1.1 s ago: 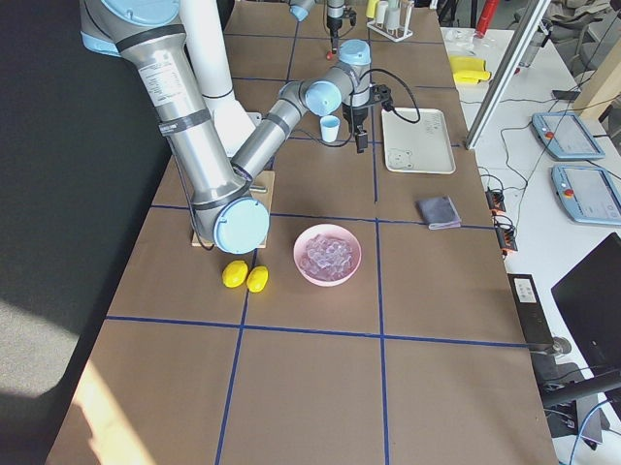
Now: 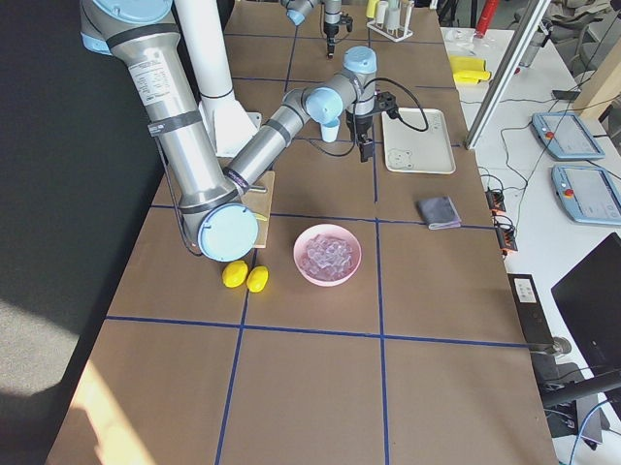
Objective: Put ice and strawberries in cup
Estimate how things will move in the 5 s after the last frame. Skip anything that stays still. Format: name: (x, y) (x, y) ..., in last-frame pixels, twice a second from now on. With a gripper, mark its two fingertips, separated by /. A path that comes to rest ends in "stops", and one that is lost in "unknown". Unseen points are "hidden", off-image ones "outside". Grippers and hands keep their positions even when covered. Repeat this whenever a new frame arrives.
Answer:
small red strawberry: (330, 55) (329, 52) (329, 50) (333, 52) (337, 66) (341, 100) (336, 109) (332, 118) hidden hidden hidden
robot's left gripper: (327, 50)/(327, 59) (327, 53)/(327, 57) (326, 48)/(327, 51) (331, 42)/(332, 45) (331, 69)/(334, 72) (336, 96)/(339, 99) (333, 113)/(336, 117) (328, 117)/(331, 120) (325, 114)/(331, 120) (323, 104)/(331, 112) (330, 72)/(334, 81)
robot's right gripper: (354, 141)/(364, 161) (354, 141)/(364, 161) (356, 148)/(365, 169) (359, 179)/(371, 201) (358, 216)/(373, 240) (354, 236)/(368, 262) (352, 239)/(366, 266) (351, 239)/(365, 266) (351, 239)/(365, 266) (352, 240)/(365, 267) (341, 260)/(352, 289)

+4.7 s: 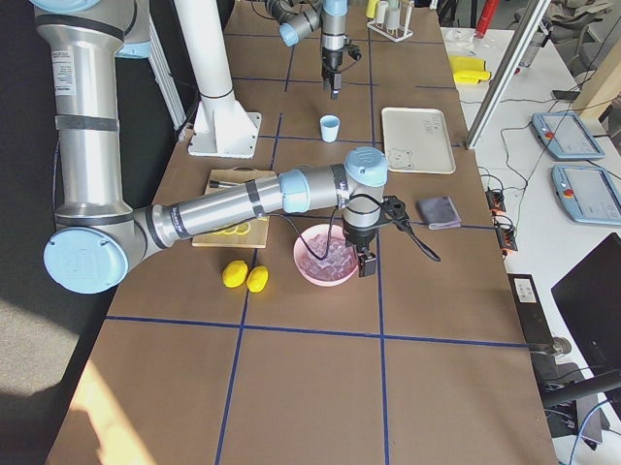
robot's left gripper: (324, 93)/(331, 101) (336, 53)/(338, 64) (342, 17)/(341, 29) outside/(338, 8) outside/(337, 0) outside/(339, 2) outside/(343, 3) outside stops
robot's right gripper: (349, 247)/(362, 274) (339, 265)/(349, 296) (339, 274)/(348, 305) (344, 272)/(351, 305) (345, 276)/(350, 310) (346, 283)/(351, 318) (350, 302)/(356, 337) (350, 304)/(355, 340) (353, 298)/(357, 334) stops

